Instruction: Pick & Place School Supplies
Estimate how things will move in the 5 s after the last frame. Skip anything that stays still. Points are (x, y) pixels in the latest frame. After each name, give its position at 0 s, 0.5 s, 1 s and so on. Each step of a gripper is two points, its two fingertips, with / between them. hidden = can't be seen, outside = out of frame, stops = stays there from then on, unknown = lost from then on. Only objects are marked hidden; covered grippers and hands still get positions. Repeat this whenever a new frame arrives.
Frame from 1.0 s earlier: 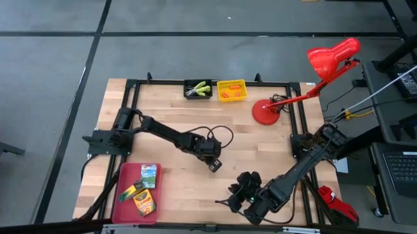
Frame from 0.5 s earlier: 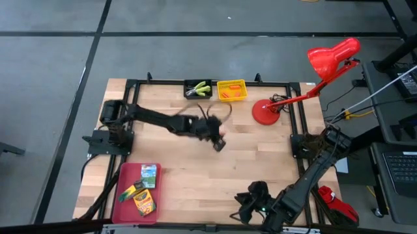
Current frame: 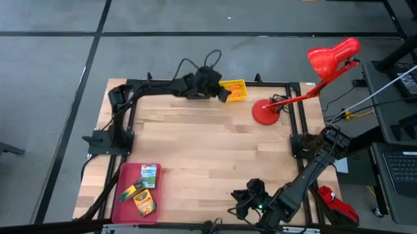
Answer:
small orange marker: (225, 92) (232, 94) stops
robot's left gripper: (230, 92)/(231, 93) (229, 86)/(230, 87) (225, 84)/(229, 87) (196, 120)/(196, 122) (184, 120)/(184, 122) (173, 127)/(173, 130) (170, 133)/(169, 134) stops
robot's right gripper: (232, 193)/(234, 191) (227, 186)/(229, 184) (220, 182)/(222, 180) (225, 152)/(227, 148) (245, 146)/(247, 143) (265, 134)/(266, 131) (273, 134)/(275, 131) (280, 136)/(280, 134) (282, 132)/(282, 129) (278, 150)/(278, 146) (264, 158)/(263, 154)

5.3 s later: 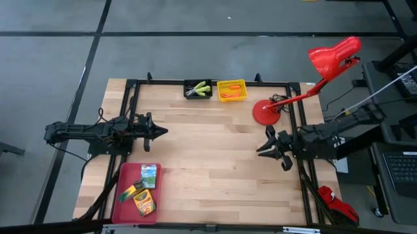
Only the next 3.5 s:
robot's right gripper: (258, 156)/(256, 152) (259, 151)/(258, 148) (263, 146)/(262, 142) (262, 139)/(261, 136) stops

